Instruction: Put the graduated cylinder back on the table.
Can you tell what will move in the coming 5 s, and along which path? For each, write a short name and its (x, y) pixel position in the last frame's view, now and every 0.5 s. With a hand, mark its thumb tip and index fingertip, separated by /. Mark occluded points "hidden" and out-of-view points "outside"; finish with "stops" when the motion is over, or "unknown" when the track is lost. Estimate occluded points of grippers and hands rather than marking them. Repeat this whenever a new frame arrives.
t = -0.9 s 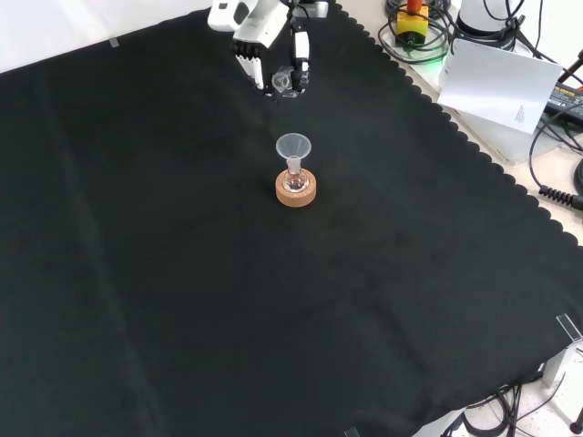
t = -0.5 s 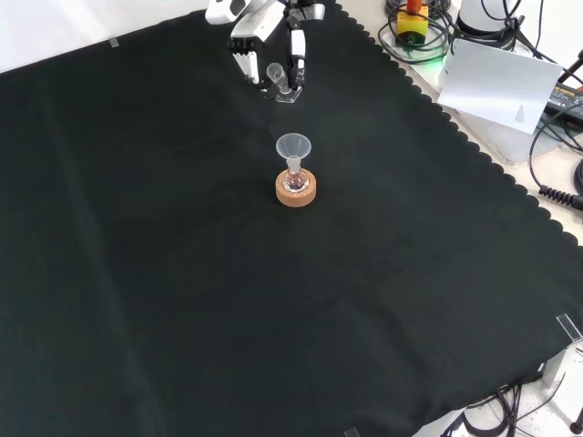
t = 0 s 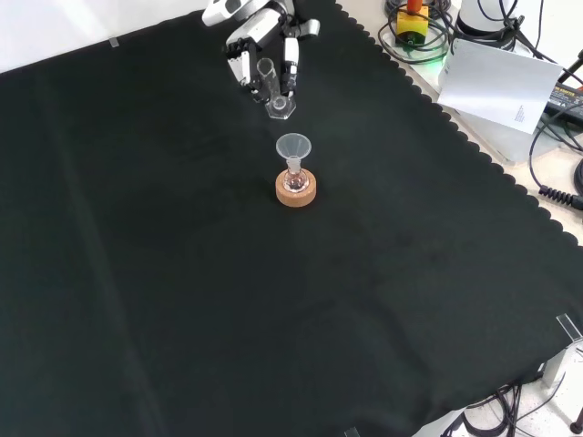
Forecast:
clear glass graduated cylinder: (274, 89) (263, 103) (249, 115) (238, 124) (232, 129) (231, 132) (230, 135) (229, 137) (227, 137) (224, 137) (221, 136)
white five-fingered robot hand: (286, 92)/(258, 94) (275, 107)/(246, 106) (261, 120)/(232, 119) (250, 129)/(221, 128) (244, 134)/(216, 134) (242, 137)/(214, 137) (241, 141)/(214, 139) (240, 144)/(213, 142) (237, 145)/(213, 143) (234, 143)/(209, 144) (232, 142)/(203, 143)

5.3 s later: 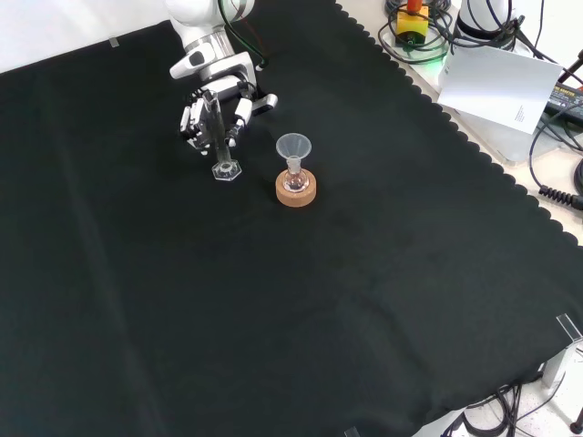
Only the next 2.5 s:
white five-fingered robot hand: (230, 141)/(198, 142) (231, 138)/(183, 133) (229, 125)/(170, 113) (229, 91)/(167, 76) (232, 48)/(170, 31) (234, 22)/(171, 5)

